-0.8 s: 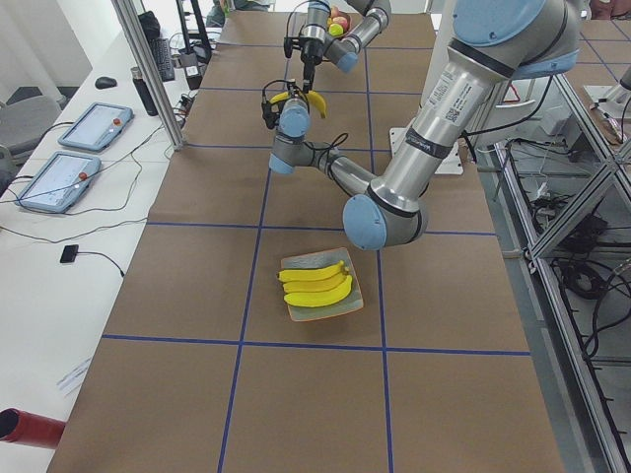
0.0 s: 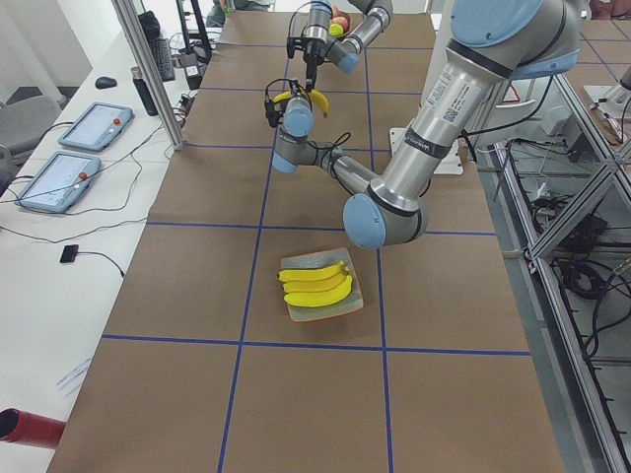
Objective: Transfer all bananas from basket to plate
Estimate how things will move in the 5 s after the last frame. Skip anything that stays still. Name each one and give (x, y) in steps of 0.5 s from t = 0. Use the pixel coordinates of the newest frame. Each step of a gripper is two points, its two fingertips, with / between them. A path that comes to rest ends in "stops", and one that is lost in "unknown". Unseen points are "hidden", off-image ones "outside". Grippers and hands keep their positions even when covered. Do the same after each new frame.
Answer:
yellow banana: (306, 100) (306, 101) (307, 102) (308, 102) (305, 123) (303, 143) (302, 165) (305, 193) (308, 217) (312, 234) (313, 242)
robot's left gripper: (300, 107)/(296, 86) (300, 107)/(296, 85) (300, 100)/(297, 89) (299, 105)/(297, 94) (286, 137)/(284, 126) (285, 159)/(283, 149) (297, 166)/(295, 157) (299, 197)/(298, 188) (302, 225)/(302, 217) (307, 241)/(307, 234) (309, 252)/(307, 246)
robot's right gripper: (308, 91)/(308, 96) (309, 90)/(309, 96) (308, 90)/(308, 96) (312, 76)/(312, 89) (309, 72)/(310, 83) (300, 72)/(301, 80) (289, 65)/(290, 69) (285, 56)/(286, 54) (285, 35)/(285, 30) stops

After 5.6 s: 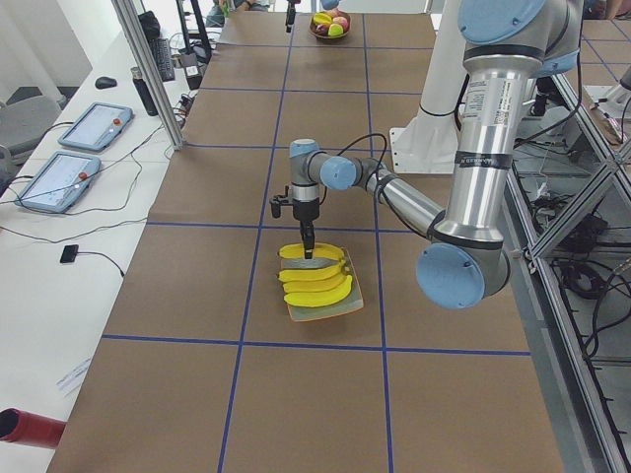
robot's left gripper: (308, 258)/(307, 252) (310, 263)/(307, 254) (307, 254)/(305, 240) (298, 228)/(301, 210) (276, 231)/(285, 209) (252, 259)/(261, 232) (247, 277)/(254, 246) (250, 287)/(254, 254) (250, 284)/(256, 251) (254, 299)/(263, 267) (258, 307)/(266, 275)
robot's right gripper: (289, 32)/(288, 26) (289, 31)/(288, 26) (288, 28)/(287, 23) (288, 16)/(287, 11) (292, 9)/(291, 2) (298, 11)/(297, 4) (301, 12)/(300, 5) (307, 12)/(306, 5) stops

